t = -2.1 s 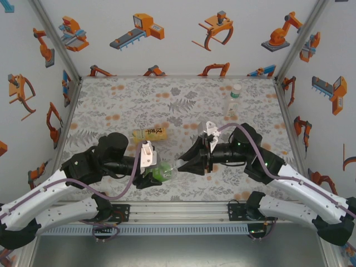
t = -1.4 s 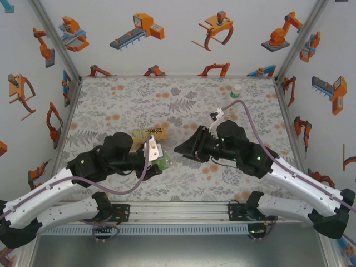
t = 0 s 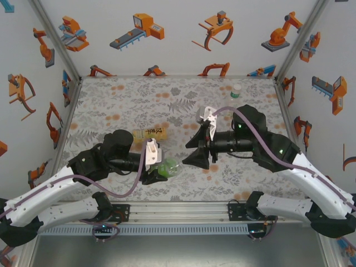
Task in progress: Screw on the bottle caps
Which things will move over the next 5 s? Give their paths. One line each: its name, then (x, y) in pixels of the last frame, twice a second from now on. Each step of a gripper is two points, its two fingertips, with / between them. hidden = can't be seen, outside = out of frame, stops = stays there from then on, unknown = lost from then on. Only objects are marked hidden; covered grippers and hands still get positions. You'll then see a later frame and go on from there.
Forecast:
robot's right gripper: (181, 152)/(183, 139) (184, 166)/(181, 152) (182, 165)/(180, 153) (181, 164)/(179, 154) (180, 152)/(182, 147) (185, 146)/(189, 150) (184, 140)/(190, 143) (184, 152)/(187, 142) (186, 167)/(184, 153) (183, 167)/(180, 156) (181, 163)/(180, 153)

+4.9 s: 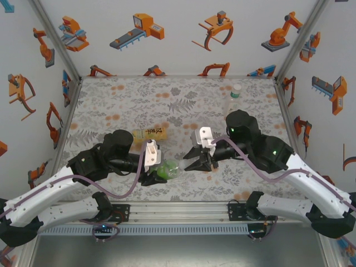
green-label clear bottle: (165, 170) (163, 167) (162, 166) (163, 165) (165, 168) (165, 170) (165, 171) (163, 169) (165, 167) (175, 161) (187, 142)
white bottle cap: (184, 164) (181, 162) (181, 160) (182, 159) (184, 163) (185, 165) (184, 165) (180, 164) (181, 161) (185, 152) (193, 132)
robot's left gripper: (171, 164)/(170, 178) (169, 161)/(170, 174) (168, 159)/(169, 172) (170, 159)/(171, 172) (171, 163)/(171, 176) (172, 164)/(171, 178) (172, 165)/(171, 179) (171, 163)/(171, 177) (171, 162)/(172, 175) (170, 156)/(171, 177) (164, 149)/(168, 169)
robot's right gripper: (182, 165)/(180, 155) (180, 147)/(184, 144) (184, 144)/(188, 148) (180, 139)/(189, 140) (183, 158)/(185, 144) (182, 167)/(180, 155) (182, 166)/(180, 157) (179, 151)/(182, 148) (181, 146)/(186, 148) (183, 139)/(189, 141) (194, 117)/(201, 117)

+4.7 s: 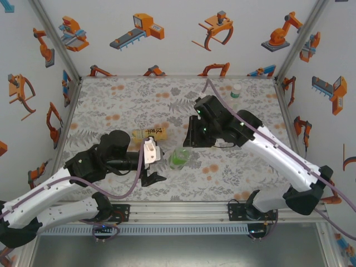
green-label clear bottle: (180, 157) (192, 131) (203, 106) stops
white bottle cap: (187, 147) (197, 122) (206, 96) stops
robot's left gripper: (168, 153)/(170, 174) (162, 147)/(168, 166) (159, 148)/(167, 165) (158, 148)/(165, 165) (157, 148)/(165, 165) (156, 149)/(164, 165) (153, 146)/(163, 162) (150, 131)/(160, 143) (152, 120)/(157, 133) (152, 121)/(155, 134) (155, 123)/(157, 135)
robot's right gripper: (186, 133)/(193, 134) (198, 104)/(205, 104) (202, 87)/(208, 87) (202, 87)/(208, 87) (201, 88)/(207, 88) (200, 88)/(209, 87) (201, 84)/(210, 84) (210, 91)/(220, 91) (220, 106)/(231, 106) (223, 109)/(234, 109) (224, 113)/(236, 113)

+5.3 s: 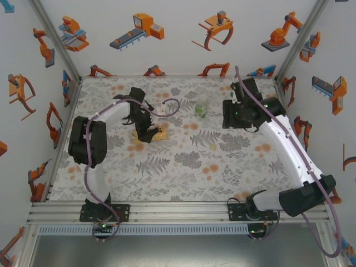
yellow-label bottle: (152, 134) (152, 134) (152, 133) (151, 127) (149, 123) (140, 126) (133, 141) (133, 143) stops
robot's left gripper: (156, 126)/(158, 138) (157, 129)/(159, 139) (158, 129)/(159, 137) (156, 125)/(158, 133) (151, 116)/(156, 125) (137, 122)/(144, 131) (130, 137)/(138, 145) (129, 138)/(137, 146) stops
robot's right gripper: (224, 115)/(235, 115) (224, 116)/(235, 116) (224, 116)/(235, 116) (225, 116)/(236, 116) (225, 124)/(236, 124) (222, 131)/(231, 132) (216, 131)/(223, 132) (211, 132)/(219, 133) (210, 134)/(218, 135) stops

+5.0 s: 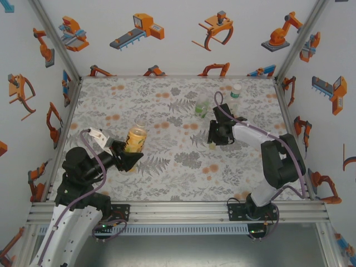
yellow bottle cap: (212, 146) (212, 146) (211, 146) (210, 146) (210, 145) (209, 145) (209, 145) (209, 145) (209, 145) (207, 145) (199, 149)
robot's right gripper: (210, 134)/(217, 136) (210, 135)/(217, 136) (210, 137)/(217, 138) (209, 135)/(216, 137) (208, 135)/(215, 137) (207, 137)/(215, 139) (208, 135)/(214, 137) (207, 134)/(214, 136) (207, 136)/(214, 138) (207, 137)/(211, 138) (198, 139)/(200, 141)

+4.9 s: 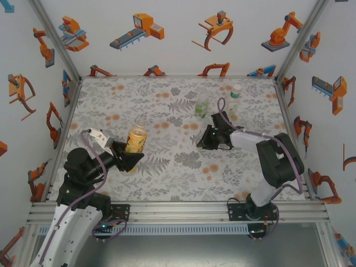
yellow-label bottle: (135, 145) (135, 145) (135, 145) (135, 145) (135, 145) (135, 146) (135, 146) (134, 146) (135, 146) (136, 147) (141, 153)
yellow bottle cap: (200, 148) (196, 151) (192, 155) (190, 157) (190, 157) (190, 157) (191, 158) (191, 158) (191, 158) (190, 157) (186, 150)
robot's left gripper: (132, 140)/(139, 147) (132, 140)/(139, 147) (132, 140)/(139, 147) (132, 140)/(139, 147) (132, 141)/(139, 148) (132, 141)/(138, 148) (131, 141)/(138, 148) (131, 141)/(138, 148) (131, 141)/(138, 148) (133, 142)/(140, 149) (139, 146)/(144, 155)
robot's right gripper: (201, 138)/(203, 140) (190, 146)/(193, 148) (193, 146)/(197, 149) (189, 143)/(196, 145) (184, 148)/(192, 148) (186, 150)/(193, 149) (186, 150)/(193, 149) (185, 150)/(192, 149) (185, 149)/(191, 148) (186, 149)/(191, 148) (180, 135)/(186, 134)

